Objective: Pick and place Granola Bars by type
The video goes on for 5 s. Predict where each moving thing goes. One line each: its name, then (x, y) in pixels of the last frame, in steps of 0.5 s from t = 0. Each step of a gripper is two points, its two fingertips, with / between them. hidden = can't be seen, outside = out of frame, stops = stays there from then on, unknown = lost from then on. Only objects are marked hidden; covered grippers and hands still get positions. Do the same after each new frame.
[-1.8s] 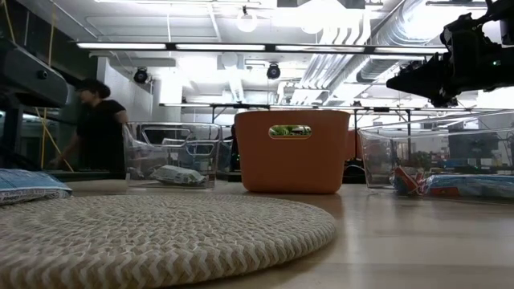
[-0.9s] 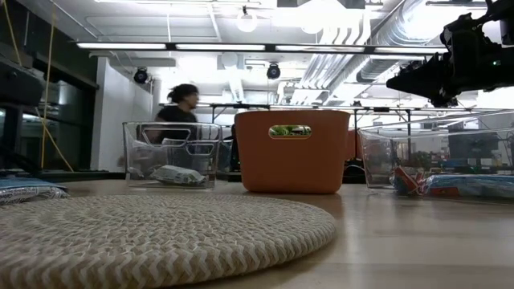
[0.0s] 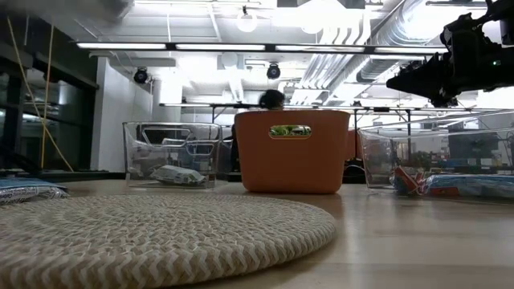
green granola bar: (87, 6) hidden (279, 8) (286, 56) (290, 108) (289, 129) (289, 130) hidden hidden hidden hidden
robot's left gripper: (96, 33)/(110, 18) outside outside (291, 52)/(296, 45) (292, 123)/(298, 118) (291, 129)/(298, 124) (291, 129)/(299, 123) (289, 131)/(309, 116) (297, 78)/(314, 59) (260, 10)/outside outside

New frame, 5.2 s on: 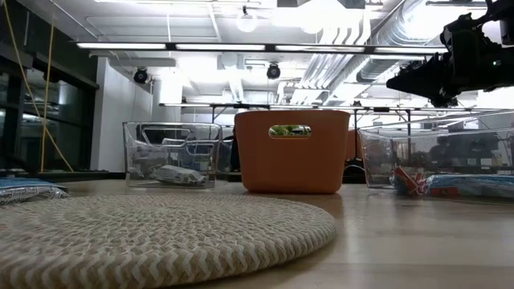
robot's left gripper: outside (6, 47)/(64, 52) outside/(18, 149) outside outside outside outside outside outside outside outside

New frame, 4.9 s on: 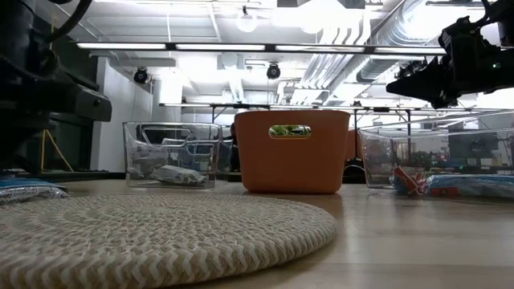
small blue granola bar: hidden hidden hidden (153, 8) (202, 3) (202, 54) (197, 92) (189, 130) (183, 148) (190, 158) (195, 170)
robot's left gripper: outside outside (52, 129)/(61, 129) (179, 18)/(185, 14) (222, 1)/outside (209, 53)/(213, 54) (197, 89)/(200, 89) (195, 133)/(199, 133) (189, 146)/(193, 146) (187, 146)/(196, 146) (188, 133)/(205, 131)

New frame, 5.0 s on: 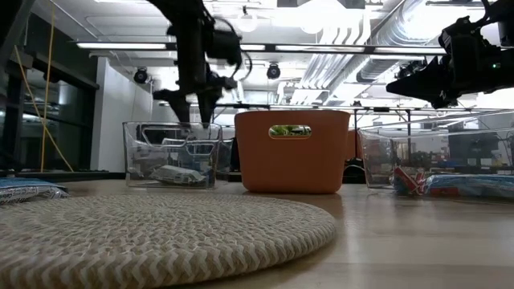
robot's left gripper: (188, 133)/(205, 131) (180, 59)/(194, 50) (124, 7)/outside (53, 35)/(70, 16) (12, 34)/outside (1, 45)/outside outside (22, 154)/outside (44, 165)/outside (21, 168)/outside (7, 181)/outside

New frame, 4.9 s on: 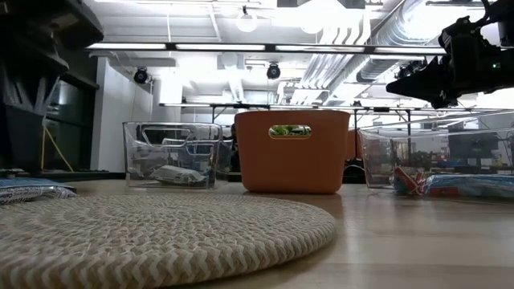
light blue and red granola bar: (30, 191) (30, 191) (30, 190) (32, 189) (48, 134) hidden hidden hidden (376, 85) (383, 116) (387, 130)
round woven placemat: (145, 237) (145, 237) (145, 237) (146, 237) (186, 229) stops
robot's left gripper: (11, 170)/outside (23, 186)/outside (45, 202)/outside (33, 211)/outside (91, 153)/(70, 165) outside outside (378, 5)/outside (374, 63)/(380, 56) (365, 95)/(372, 90) (377, 119)/(384, 115)

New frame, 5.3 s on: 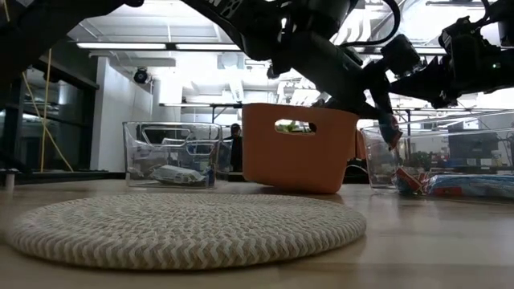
light blue and red granola bar: (390, 131) (397, 124) (399, 144) (433, 168) stops
robot's left gripper: (383, 116)/(391, 111) (390, 110)/(399, 104) (387, 109)/(410, 92) (383, 73)/(407, 54) outside outside outside outside outside (128, 7)/outside (128, 21)/outside

